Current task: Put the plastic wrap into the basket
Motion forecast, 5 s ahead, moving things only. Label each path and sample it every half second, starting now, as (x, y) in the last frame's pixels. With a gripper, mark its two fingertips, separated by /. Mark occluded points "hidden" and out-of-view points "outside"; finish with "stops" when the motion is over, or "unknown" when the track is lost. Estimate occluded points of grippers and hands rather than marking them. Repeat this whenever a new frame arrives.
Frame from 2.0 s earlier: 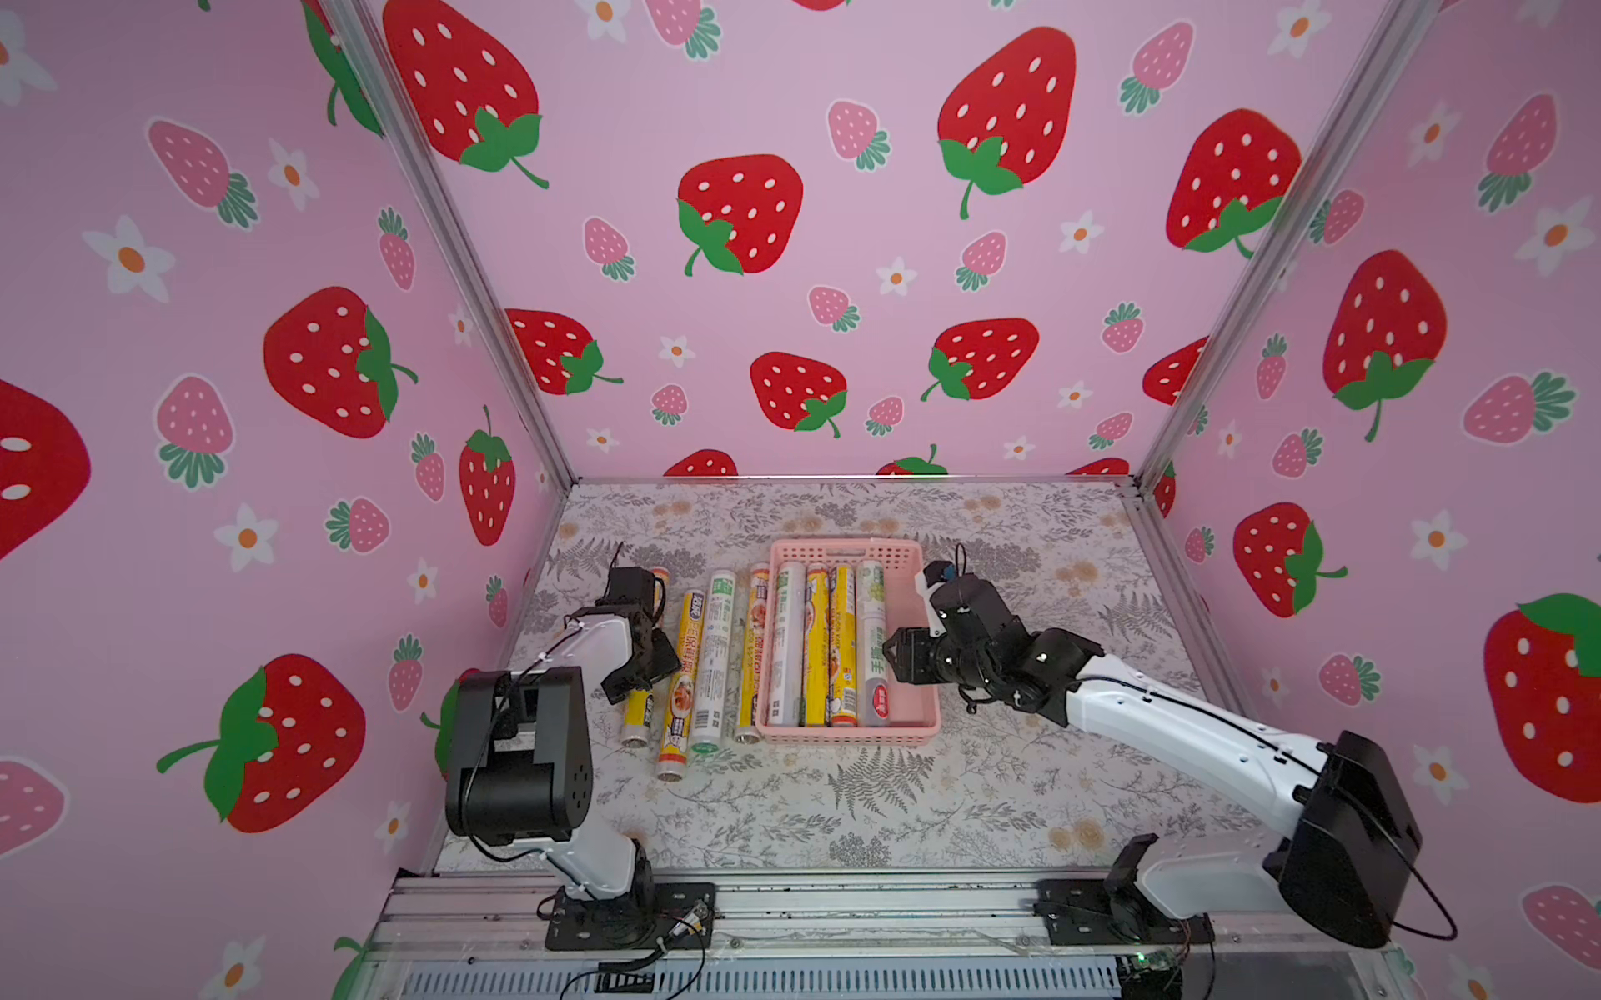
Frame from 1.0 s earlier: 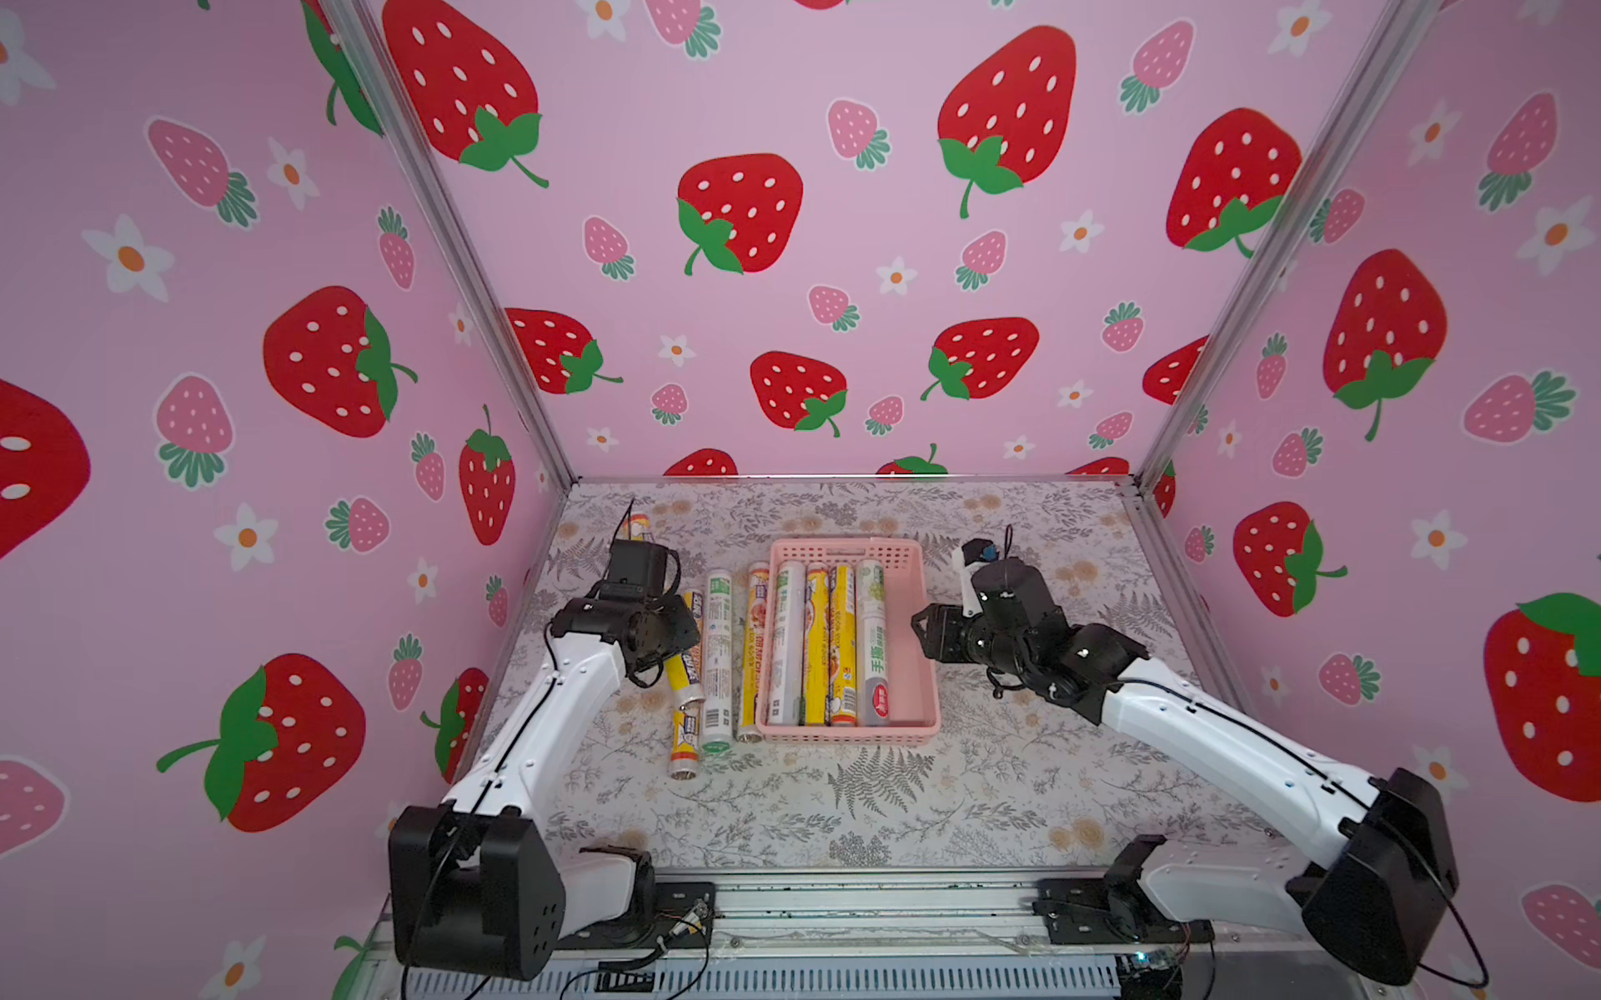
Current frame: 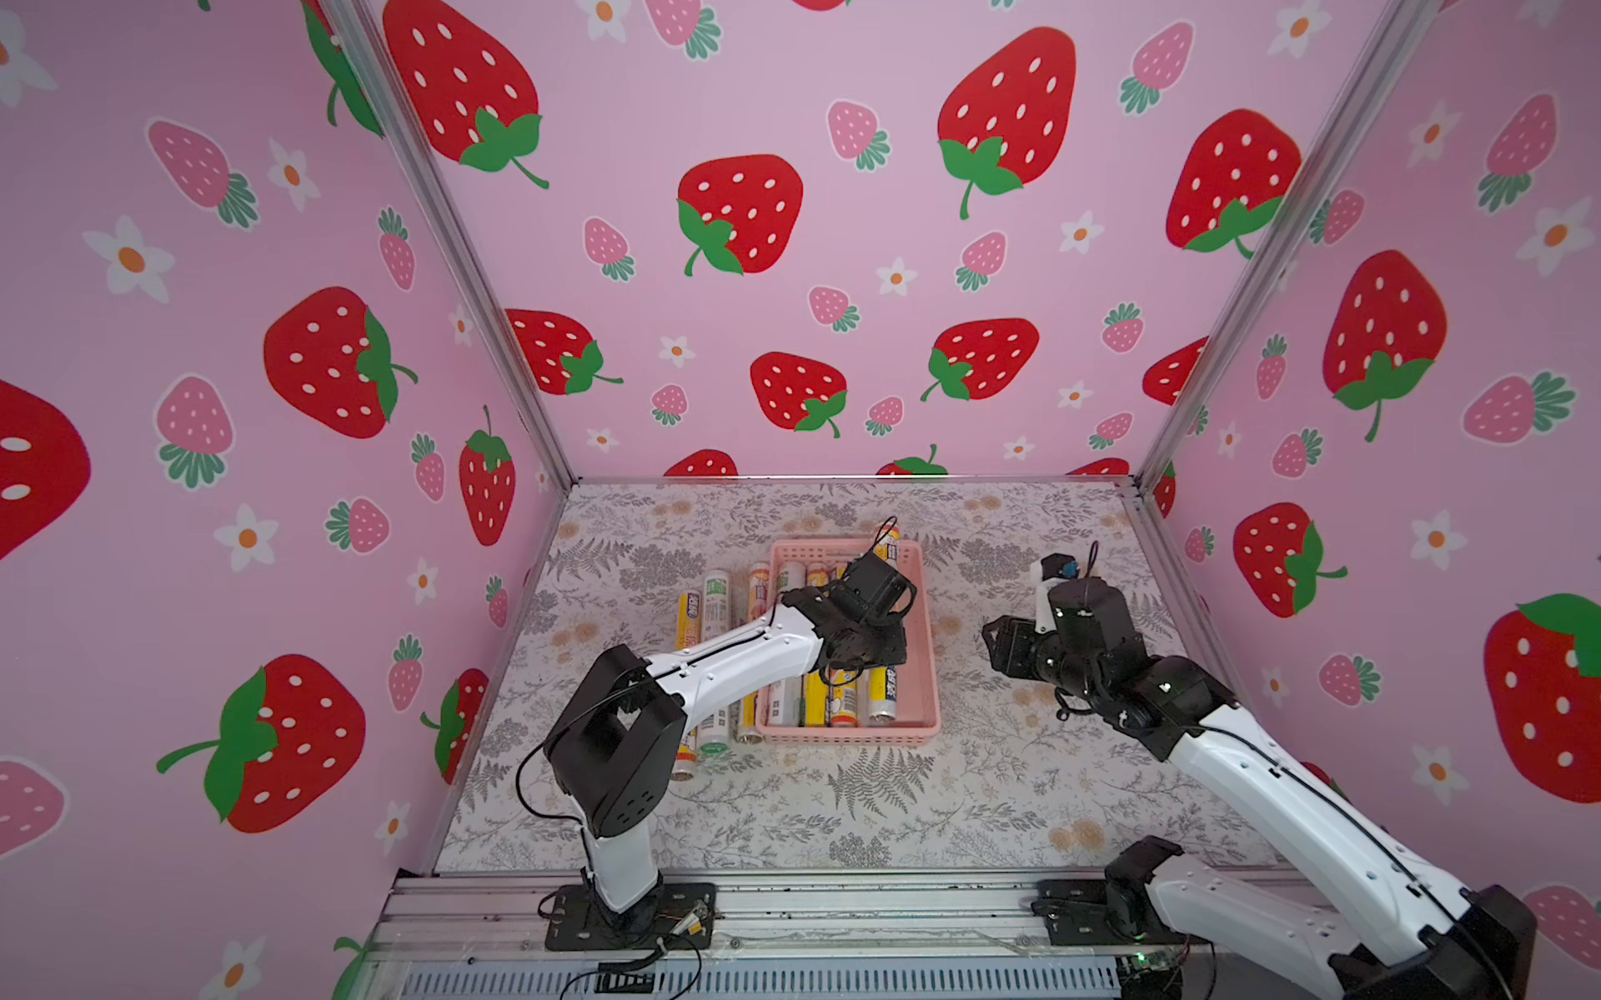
yellow plastic wrap roll: (886, 620) (896, 643) stops
yellow and red plastic wrap roll: (685, 682) (685, 682) (685, 682) (685, 682) (685, 682) (685, 682) (683, 682) (672, 685) (650, 690) (638, 665) (688, 620)
left gripper: (870, 655)/(901, 655) (884, 670)/(911, 670) (889, 672)/(919, 672) (820, 660)/(858, 658) (694, 682)/(733, 676) (660, 706)/(698, 699) (662, 710)/(703, 704) (658, 718)/(697, 711) (650, 725)/(680, 715) (648, 707)/(678, 697) (691, 677)/(721, 669)
right gripper: (983, 630)/(991, 660) (988, 632)/(995, 662) (982, 632)/(989, 662) (966, 627)/(974, 655) (943, 623)/(951, 647) (937, 625)/(944, 649) (939, 628)/(947, 653) (939, 628)/(947, 653) (936, 623)/(943, 647) (928, 610)/(936, 635) (930, 603)/(937, 628)

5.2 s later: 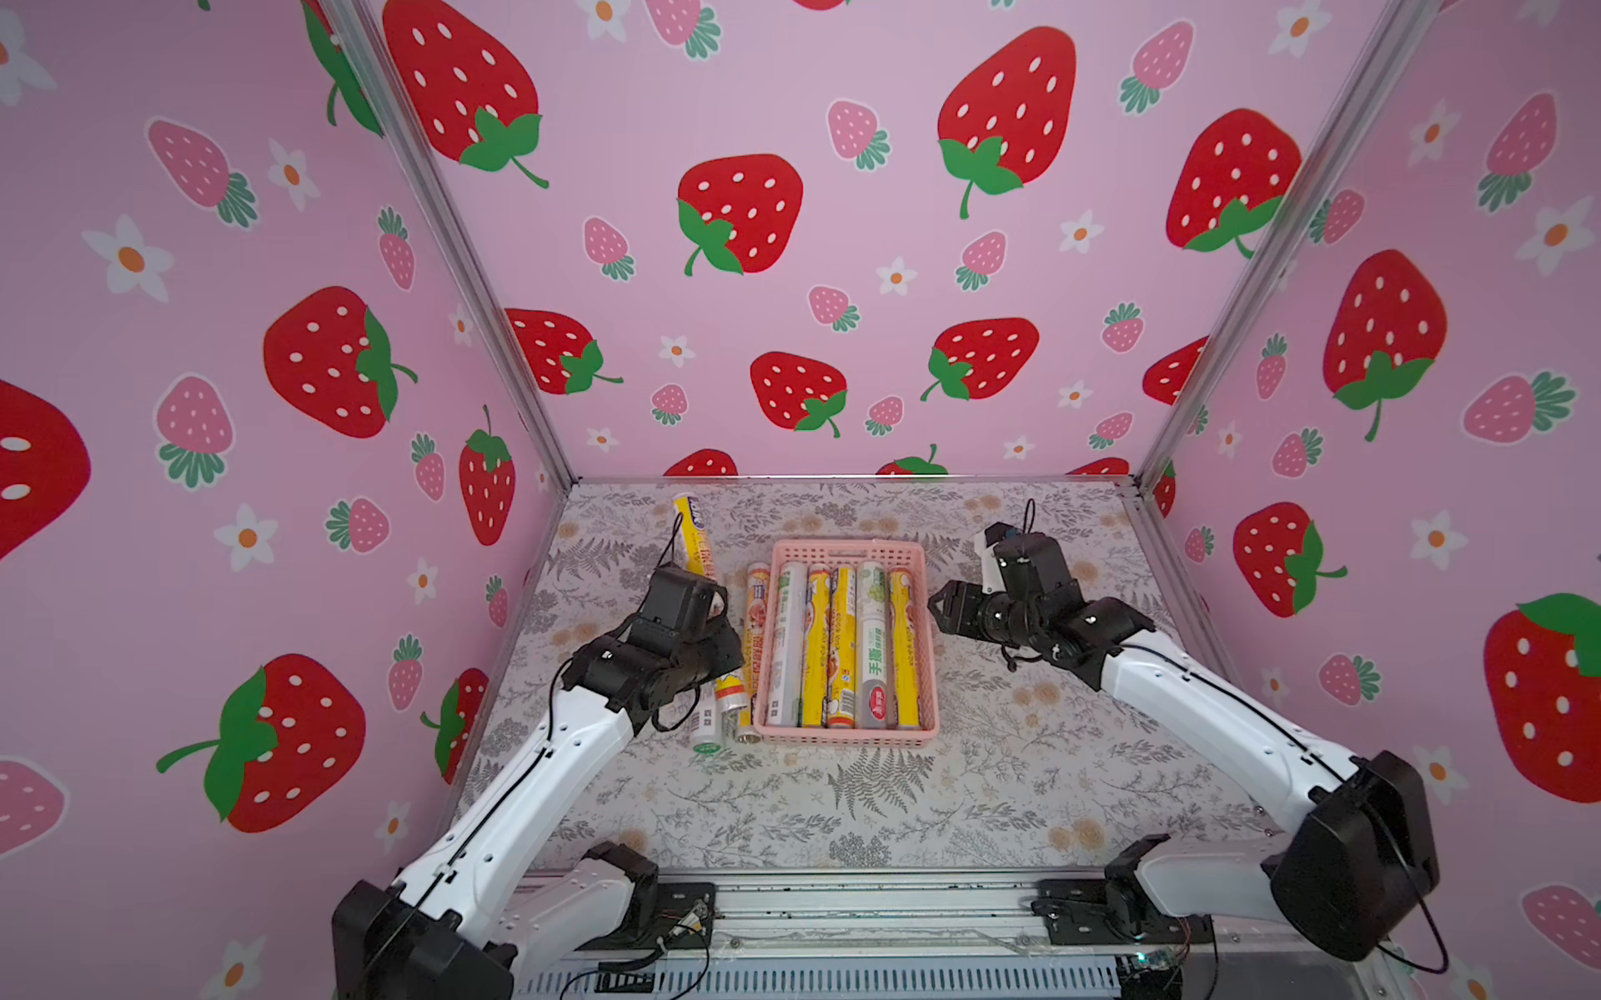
yellow and red plastic wrap roll: (708, 602) (800, 612) (867, 626) (879, 638) (892, 640) stops
left gripper: (708, 665)/(738, 657) (789, 665)/(821, 662) (850, 673)/(881, 673) (864, 684)/(892, 684) (879, 683)/(910, 683) (848, 670)/(884, 670) (762, 676)/(799, 675) (697, 691)/(735, 689) (693, 691)/(731, 688) (693, 695)/(731, 690) (690, 704)/(724, 699)

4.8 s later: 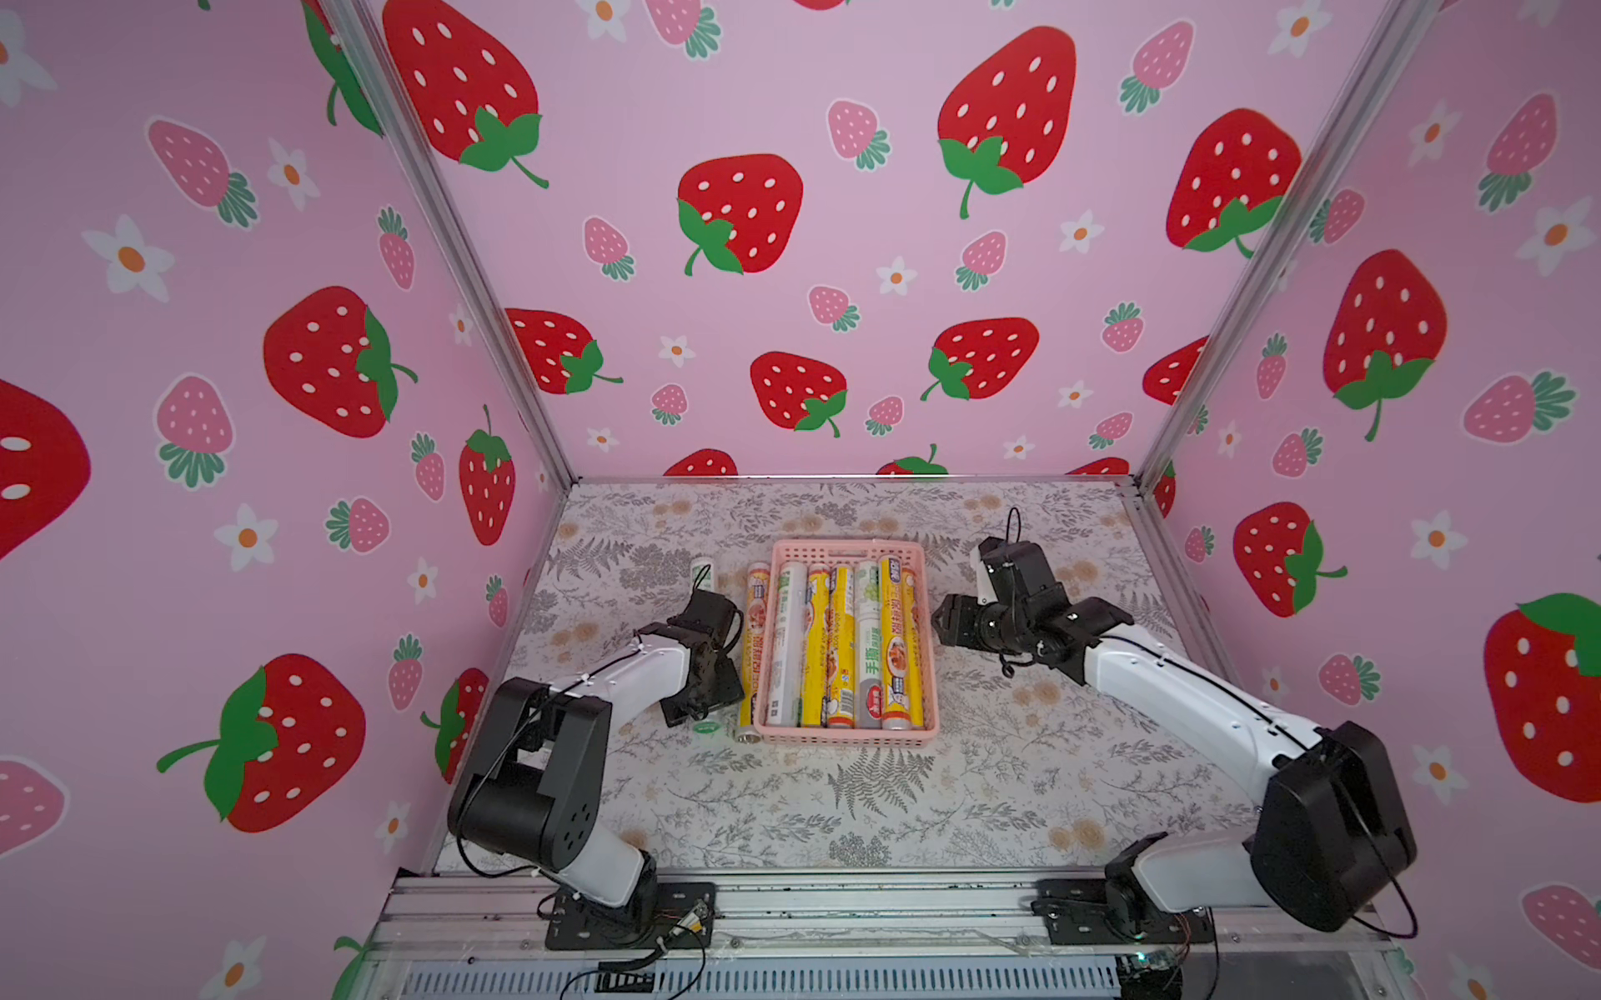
white and green plastic wrap roll: (708, 650) (688, 650) (698, 630) (788, 640) (829, 638) (851, 637) stops
yellow wrap roll with orange end: (753, 652) (753, 652) (753, 652) (753, 652) (753, 652) (753, 652) (753, 652) (753, 652) (752, 652) (742, 650) (717, 642)
left gripper: (693, 702)/(728, 697) (685, 707)/(718, 700) (698, 692)/(728, 687) (773, 715)/(805, 715) (814, 706)/(845, 706) (836, 701)/(872, 701) (798, 662)/(838, 662) (725, 677)/(763, 675) (728, 680)/(763, 675) (726, 679)/(761, 674) (713, 684)/(743, 679)

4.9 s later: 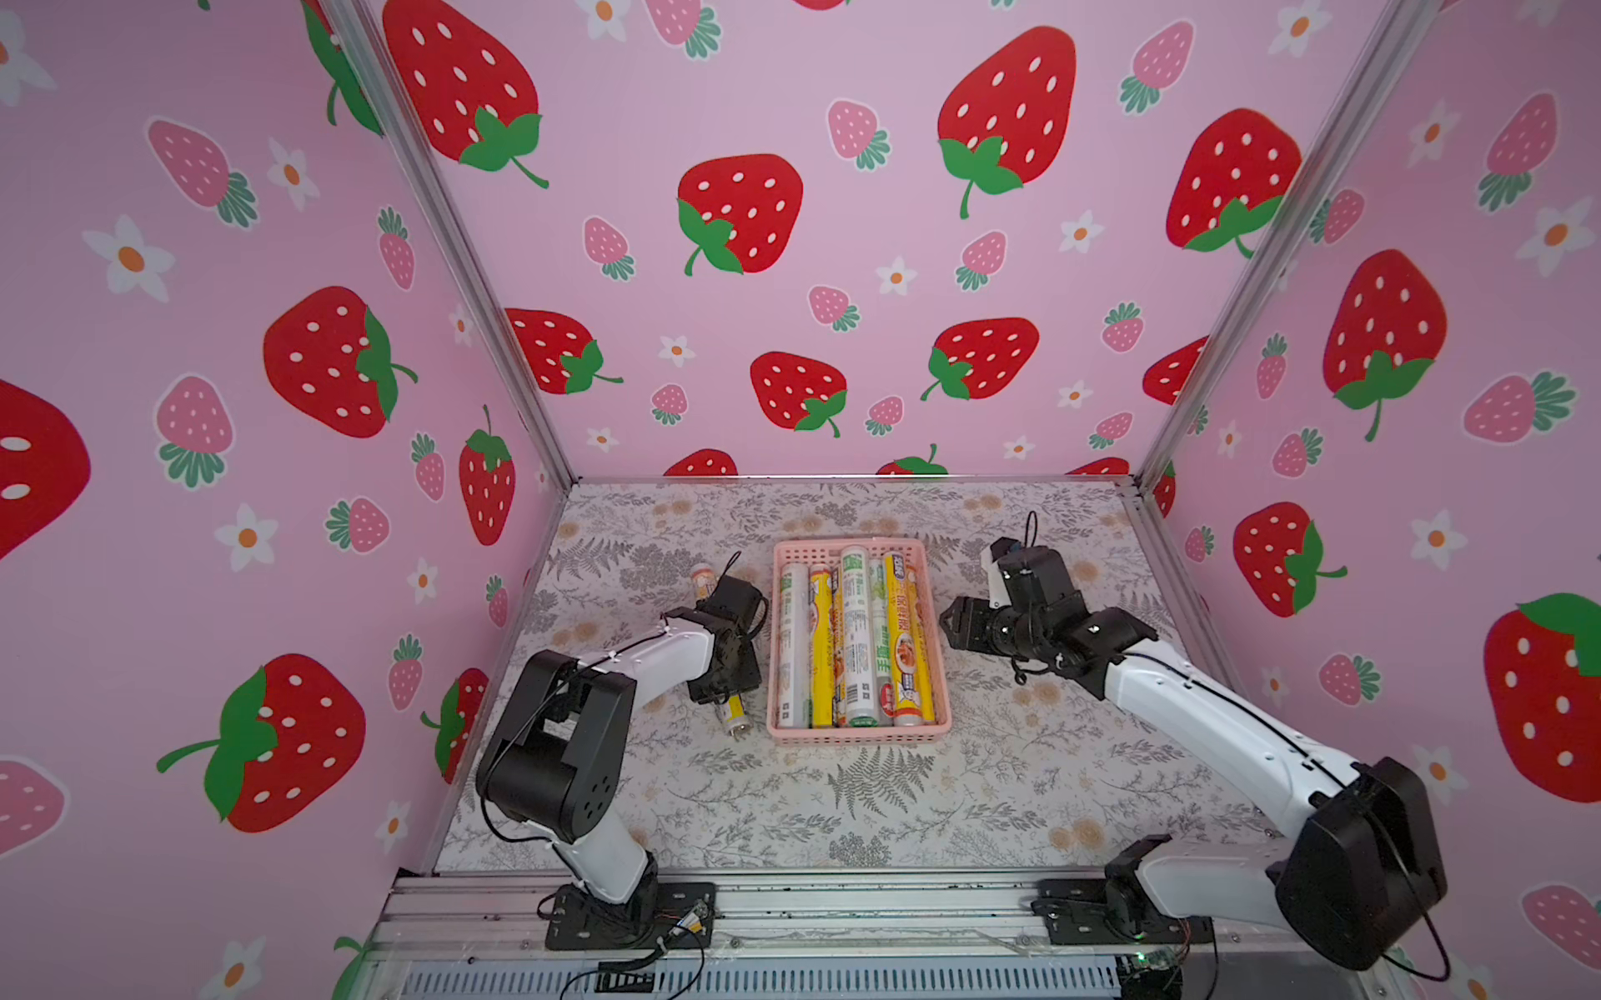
yellow wrap roll with orange end: (720, 647) (705, 623) (783, 618) (810, 630) stops
left gripper: (715, 687)/(745, 682) (703, 672)/(733, 667) (771, 670)/(798, 670) (797, 674)/(825, 674) (805, 676)/(834, 676) (799, 681)/(835, 681) (748, 671)/(788, 669) (670, 651)/(710, 646) (598, 641)/(639, 633) (602, 647)/(648, 639) (614, 627)/(699, 619)
right gripper: (941, 615)/(948, 640) (948, 607)/(956, 635) (948, 607)/(956, 635) (953, 616)/(961, 644) (956, 620)/(963, 647) (959, 620)/(966, 647) (986, 617)/(988, 647) (1027, 612)/(1022, 646) (1057, 609)/(1046, 649) (1060, 600)/(1052, 636) (1070, 611)/(1062, 639)

